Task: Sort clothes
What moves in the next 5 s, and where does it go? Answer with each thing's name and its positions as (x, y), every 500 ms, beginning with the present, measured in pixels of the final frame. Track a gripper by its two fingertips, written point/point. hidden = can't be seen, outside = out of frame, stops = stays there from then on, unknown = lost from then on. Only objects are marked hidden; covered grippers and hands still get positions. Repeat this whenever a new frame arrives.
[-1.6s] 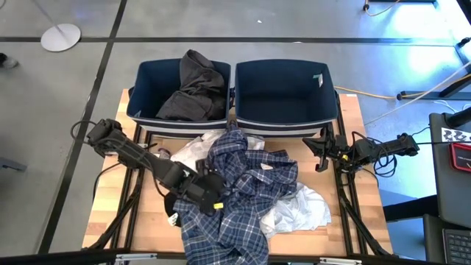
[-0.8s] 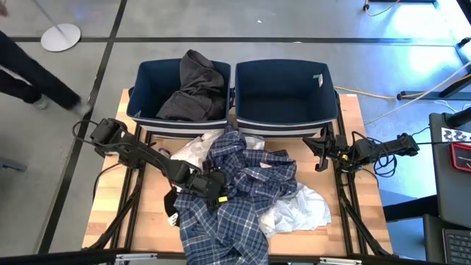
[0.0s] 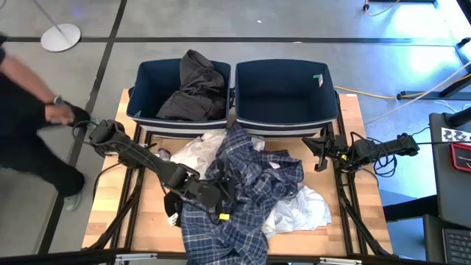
blue plaid shirt: (238, 197) (221, 160) (204, 124) (194, 106) (190, 106) (191, 116) (192, 118) stops
robot's left gripper: (244, 184)/(244, 185) (236, 148)/(236, 148) (187, 68)/(187, 68) (122, 9)/(122, 9) (164, 22)/(164, 22) (190, 58)/(190, 58) (197, 89)/(198, 90) (198, 90)/(203, 93) (193, 65)/(198, 70) (221, 117)/(221, 126) (239, 156)/(236, 164)

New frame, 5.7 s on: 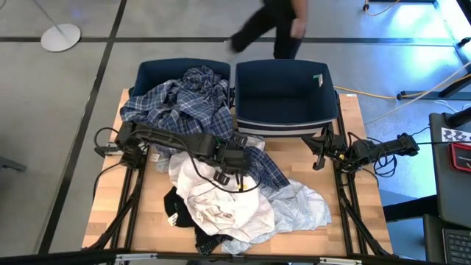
blue plaid shirt: (193, 121) (191, 117) (189, 114) (186, 112) (182, 110) (178, 109) stops
robot's left gripper: (242, 154)/(239, 161) (238, 149)/(238, 149) (215, 113)/(215, 114) (154, 56)/(155, 56) (156, 51)/(156, 51) (175, 74)/(175, 74) (169, 63)/(176, 68) (182, 71)/(188, 79) (203, 131)/(205, 141) (205, 146)/(206, 155) (199, 138)/(202, 145)

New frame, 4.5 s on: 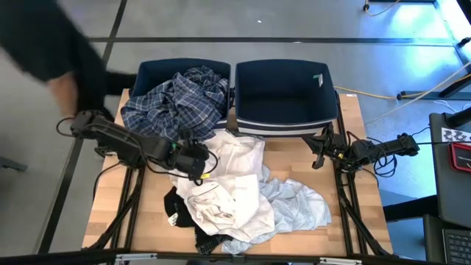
robot's left gripper: (205, 146)/(206, 155) (199, 138)/(202, 145) (202, 127)/(206, 134) (184, 99)/(190, 106) (180, 85)/(187, 91) (185, 95)/(191, 100) (188, 98)/(193, 103) (182, 86)/(187, 92) (191, 135)/(194, 144) (192, 149)/(195, 158) (192, 134)/(197, 140)

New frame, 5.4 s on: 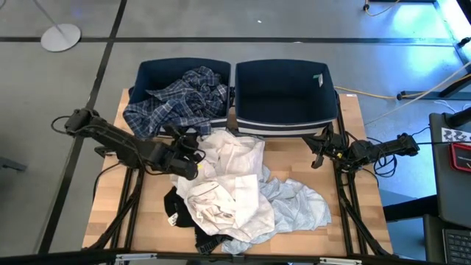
blue plaid shirt: (178, 104) (179, 101) (180, 100) (179, 100) (182, 99) (185, 97) (185, 96) (185, 96) (185, 96) (188, 94) (191, 94)
robot's left gripper: (193, 124)/(198, 131) (182, 101)/(189, 108) (176, 90)/(183, 96) (181, 94)/(187, 98) (187, 107)/(193, 111) (190, 94)/(196, 99) (162, 98)/(169, 103) (160, 103)/(166, 109) (161, 108)/(165, 113) (175, 92)/(175, 92) (198, 80)/(198, 80)

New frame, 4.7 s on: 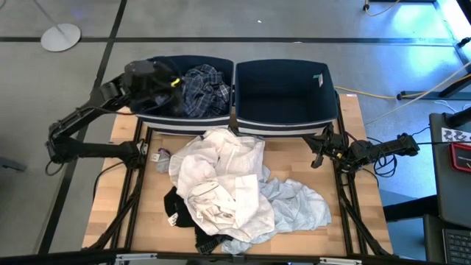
robot's left gripper: (183, 78)/(184, 78) (202, 92)/(203, 92) (206, 101)/(206, 101) (207, 101)/(207, 101) (202, 93)/(207, 99) (196, 85)/(201, 93) (192, 106)/(196, 116) (173, 72)/(182, 79) (182, 84)/(188, 92) (187, 121)/(190, 130) (196, 155)/(197, 165)
robot's right gripper: (302, 135)/(302, 135) (302, 136)/(302, 135) (302, 136)/(302, 135) (302, 136)/(302, 135) (302, 136)/(302, 136) (302, 136)/(302, 136) (302, 136)/(302, 136) (303, 135)/(303, 135) (302, 136)/(302, 135) (302, 141)/(302, 141) (296, 148)/(296, 148)

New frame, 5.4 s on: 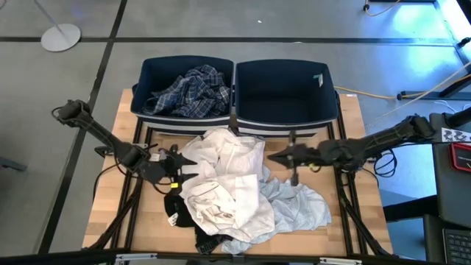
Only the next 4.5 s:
white shirt: (222, 184) (222, 184) (222, 184) (222, 184) (223, 182) (225, 180) (238, 167) (263, 126) (283, 92) (275, 88)
robot's right gripper: (267, 158)/(267, 157) (227, 166)/(227, 165) (225, 201)/(225, 186) (224, 200)/(224, 187) (223, 195)/(223, 186) (222, 176)/(222, 175) (239, 139)/(240, 138) (281, 84)/(282, 83) (314, 41)/(316, 40) (294, 37)/(295, 36)

